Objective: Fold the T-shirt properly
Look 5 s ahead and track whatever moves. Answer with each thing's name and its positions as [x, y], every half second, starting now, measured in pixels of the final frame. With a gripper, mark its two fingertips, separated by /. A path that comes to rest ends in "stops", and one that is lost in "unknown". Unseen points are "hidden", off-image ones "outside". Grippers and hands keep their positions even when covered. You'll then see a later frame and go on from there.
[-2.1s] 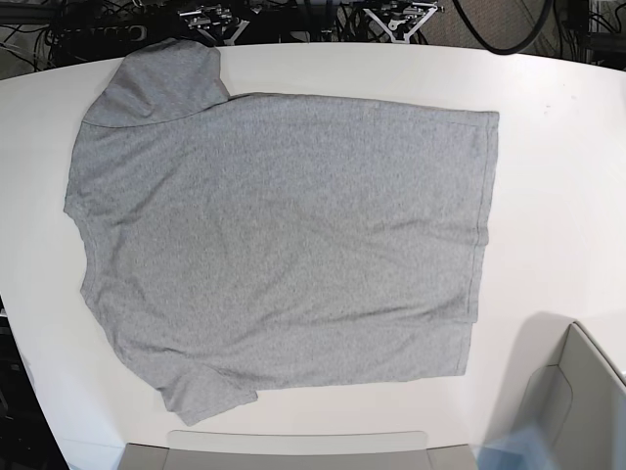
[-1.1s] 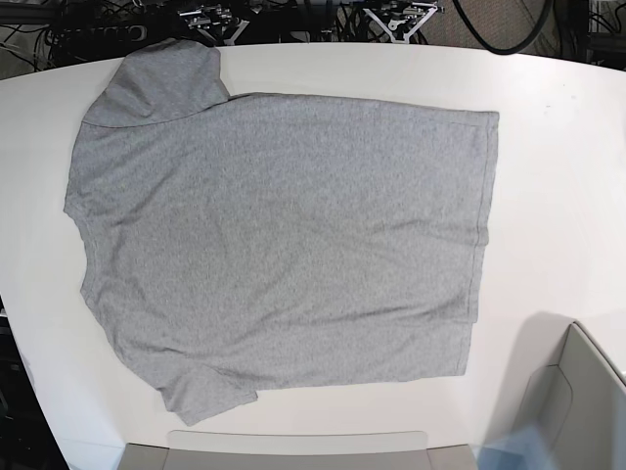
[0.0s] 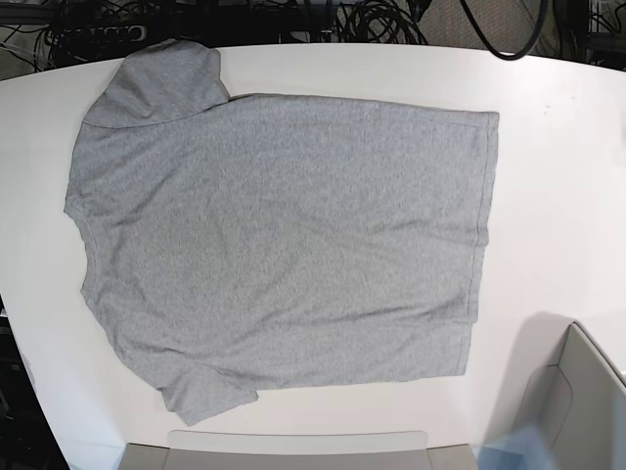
robot's left gripper: [417, 2]/[417, 2] outside [446, 19]/[446, 19] [446, 23]/[446, 23] [445, 23]/[445, 23] [466, 53]/[466, 53] [485, 108]/[485, 108] [495, 109]/[495, 109] [474, 117]/[474, 117] [476, 110]/[476, 110] [444, 118]/[444, 118]
robot's right gripper: outside outside [159, 21]/[159, 21] [112, 64]/[96, 63] [129, 96]/[115, 92] [160, 92]/[148, 89] [155, 93]/[143, 90] stops

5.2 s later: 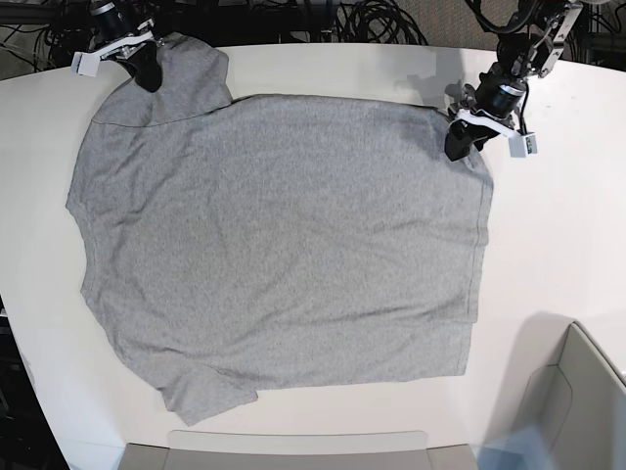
grey T-shirt: [271, 238] [273, 231] [275, 224] [281, 208] [289, 229] [291, 251] [292, 257] [292, 263] [292, 269] stops
robot's left gripper: [444, 118]/[444, 118] [443, 117]/[443, 117] [432, 101]/[432, 101] [465, 69]/[465, 69] [480, 112]/[480, 112] [480, 174]/[480, 174] [483, 207]/[483, 207] [494, 219]/[494, 219] [489, 227]/[489, 227] [484, 230]/[484, 230] [481, 224]/[481, 224]
robot's right gripper: [149, 89]/[148, 89] [144, 89]/[143, 89] [147, 91]/[146, 90] [108, 105]/[107, 104] [104, 167]/[103, 167] [131, 210]/[129, 210] [119, 250]/[117, 250] [122, 270]/[122, 270] [125, 277]/[113, 277] [123, 283]/[106, 283] [125, 278]/[107, 278]

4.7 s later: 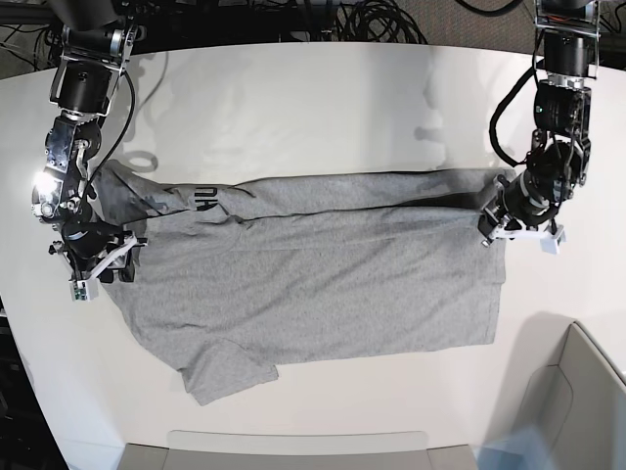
grey T-shirt: [292, 269] [292, 269] [292, 269] [292, 269] [292, 269] [292, 269] [292, 269] [292, 269] [292, 269] [294, 269] [300, 251]
robot's left gripper: [480, 226]/[480, 226] [477, 213]/[477, 213] [491, 225]/[491, 225] [489, 233]/[489, 233] [478, 231]/[478, 231] [478, 230]/[478, 230] [471, 229]/[471, 229] [474, 206]/[474, 206] [499, 231]/[499, 231] [456, 211]/[456, 211] [461, 158]/[461, 158]
robot's right gripper: [125, 278]/[107, 277] [130, 277]/[113, 278] [131, 275]/[113, 276] [133, 263]/[116, 264] [133, 263]/[115, 263] [132, 262]/[115, 263] [135, 253]/[118, 253] [133, 253]/[116, 254] [131, 272]/[119, 273] [150, 232]/[146, 233] [152, 192]/[149, 193]

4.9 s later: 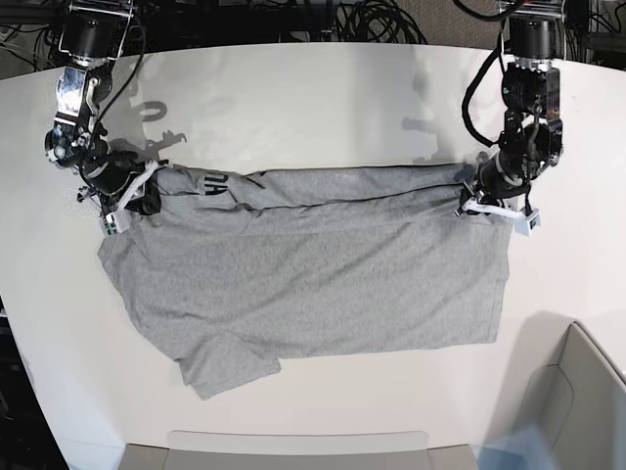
grey T-shirt: [296, 262] [315, 204] [316, 193] [315, 197] stops
robot's left gripper: [458, 168]/[458, 168] [484, 103]/[484, 103] [479, 84]/[479, 84] [505, 154]/[505, 154] [501, 148]/[501, 148] [505, 164]/[505, 164] [491, 167]/[491, 167] [493, 174]/[493, 174] [529, 144]/[529, 144] [514, 248]/[514, 248] [542, 242]/[542, 242]
robot's right gripper: [152, 207]/[148, 208] [135, 151]/[131, 152] [122, 128]/[118, 130] [88, 188]/[84, 189] [125, 256]/[121, 258] [129, 240]/[126, 242] [133, 238]/[121, 243] [133, 238]/[121, 243] [137, 222]/[125, 228] [144, 224]/[132, 230] [143, 224]/[131, 229]

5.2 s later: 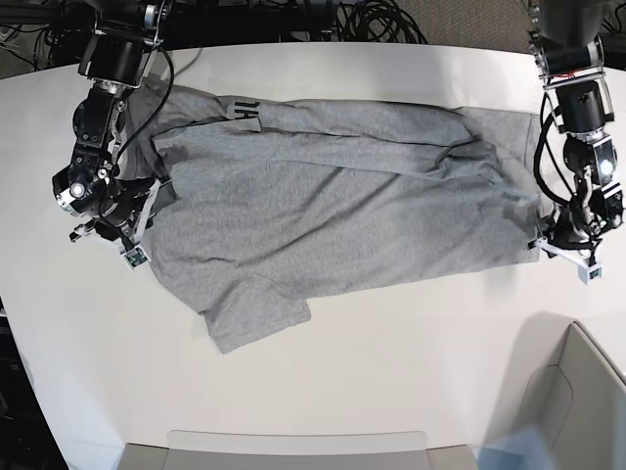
robot's left gripper: [539, 235]/[539, 235] [525, 238]/[525, 238] [505, 242]/[505, 242] [503, 239]/[503, 239] [503, 237]/[503, 237] [503, 237]/[503, 237] [502, 234]/[502, 234] [500, 234]/[500, 234] stops
robot's right gripper: [143, 224]/[131, 229] [143, 223]/[131, 229] [142, 227]/[130, 233] [172, 310]/[153, 318] [200, 305]/[180, 310] [180, 290]/[179, 290] [176, 262]/[175, 262] [174, 262]/[154, 271] [177, 316]/[157, 322] [180, 292]/[162, 292] [213, 293]/[211, 294]

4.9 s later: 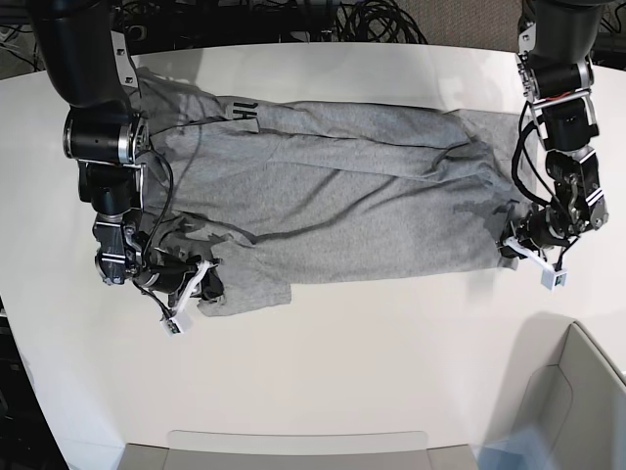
grey T-shirt: [307, 193] [304, 232] [306, 253] [306, 244] [307, 232] [307, 220] [306, 209] [305, 202] stops
robot's left gripper: [498, 234]/[498, 234] [509, 304]/[509, 304] [504, 311]/[504, 311] [497, 310]/[497, 310] [494, 280]/[494, 280] [508, 273]/[508, 273] [527, 239]/[527, 239] [519, 201]/[519, 201] [520, 206]/[520, 206] [522, 214]/[522, 214] [521, 205]/[521, 205]
robot's right gripper: [215, 289]/[212, 289] [198, 375]/[196, 375] [189, 367]/[187, 367] [182, 348]/[179, 348] [184, 335]/[182, 336] [185, 297]/[183, 298] [173, 274]/[171, 275] [160, 218]/[158, 220] [167, 216]/[150, 229] stops

